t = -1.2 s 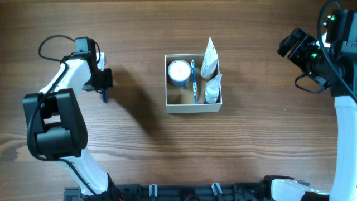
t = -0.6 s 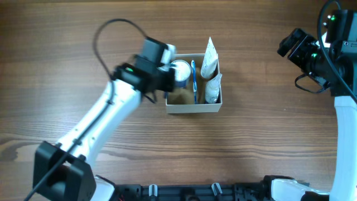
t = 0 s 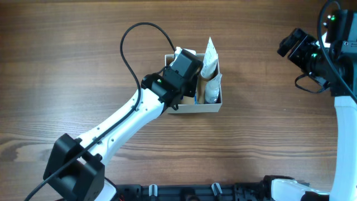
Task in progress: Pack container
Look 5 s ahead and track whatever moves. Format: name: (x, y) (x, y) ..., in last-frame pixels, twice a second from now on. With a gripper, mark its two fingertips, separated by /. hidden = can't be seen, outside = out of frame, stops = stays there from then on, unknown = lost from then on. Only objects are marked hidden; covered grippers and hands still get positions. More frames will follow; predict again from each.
robot's left gripper: (185, 78)/(186, 79) (180, 67)/(180, 68) (181, 69)/(182, 70) (184, 81)/(184, 81) (184, 87)/(185, 88) (180, 87)/(186, 90) (126, 53)/(159, 60) (52, 71)/(87, 58) stops
robot's right gripper: (283, 43)/(310, 64) (283, 44)/(310, 64) (283, 44)/(310, 64) (283, 43)/(310, 64) (283, 44)/(310, 64) (283, 44)/(310, 64) (283, 43)/(310, 64) (283, 44)/(310, 64) (283, 44)/(310, 64) (284, 44)/(312, 64) (276, 74)/(311, 78)

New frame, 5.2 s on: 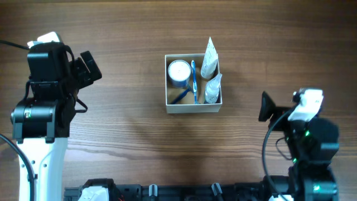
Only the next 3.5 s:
robot's left gripper: (53, 71)/(88, 59) (53, 71)/(88, 59) (53, 71)/(88, 59) (53, 71)/(88, 59) (57, 102)/(91, 89) (94, 129)/(120, 122) (97, 128)/(123, 123) (99, 128)/(125, 123)
robot's right gripper: (264, 95)/(296, 96) (257, 109)/(288, 109) (253, 114)/(281, 114) (250, 122)/(277, 123) stops

